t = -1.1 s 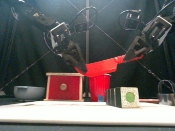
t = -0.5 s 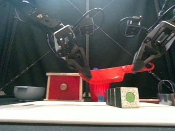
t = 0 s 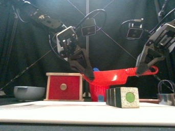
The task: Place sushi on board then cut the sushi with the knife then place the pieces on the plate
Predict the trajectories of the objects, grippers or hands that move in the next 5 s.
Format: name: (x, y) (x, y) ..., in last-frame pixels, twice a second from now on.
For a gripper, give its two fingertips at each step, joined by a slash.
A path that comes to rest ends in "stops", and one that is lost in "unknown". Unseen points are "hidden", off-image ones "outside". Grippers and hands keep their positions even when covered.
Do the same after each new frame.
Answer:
red plastic knife: (118, 76) (120, 78) (122, 81) (121, 86) (120, 90) (119, 93) (118, 92) (118, 78) (122, 74) (123, 81) (125, 87)
robot's left gripper: (88, 71)/(89, 67) (90, 74)/(90, 70) (91, 77)/(91, 74) (90, 83)/(90, 81) (89, 85)/(89, 83) (88, 87)/(89, 86) (88, 87)/(88, 86) (88, 72)/(87, 70) (89, 70)/(89, 66) (92, 72)/(91, 69) (91, 77)/(91, 74)
robot's right gripper: (138, 66)/(137, 67) (141, 69)/(140, 71) (142, 71)/(141, 72) (145, 81)/(144, 83) (143, 84)/(142, 85) (139, 86)/(139, 87) (137, 83)/(136, 84) (138, 67)/(137, 69) (143, 64)/(142, 65) (147, 67)/(145, 69) (148, 72)/(147, 73)

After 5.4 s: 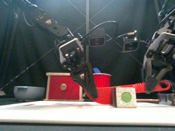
red plastic knife: (126, 92) (126, 94) (126, 93) (124, 85) (122, 77) (124, 74) (127, 76) (130, 84) (130, 95) (131, 88) (127, 65)
toy sushi roll piece: (125, 97) (125, 97) (125, 97) (125, 97) (125, 97) (125, 97) (125, 97) (125, 97) (128, 98) (132, 98) (132, 98)
robot's left gripper: (89, 87)/(89, 85) (89, 88)/(90, 86) (90, 88)/(90, 86) (90, 88)/(90, 86) (91, 72)/(90, 69) (91, 70)/(90, 66) (91, 73)/(90, 69) (89, 79)/(89, 75) (86, 87)/(86, 83) (86, 85)/(85, 81) (91, 64)/(91, 55)
robot's right gripper: (152, 83)/(151, 84) (152, 87)/(150, 88) (148, 87)/(147, 88) (146, 86)/(145, 87) (142, 64)/(140, 66) (149, 61)/(147, 63) (153, 65)/(151, 67) (159, 74)/(157, 76) (164, 84)/(162, 86) (170, 80)/(167, 82) (150, 53)/(148, 56)

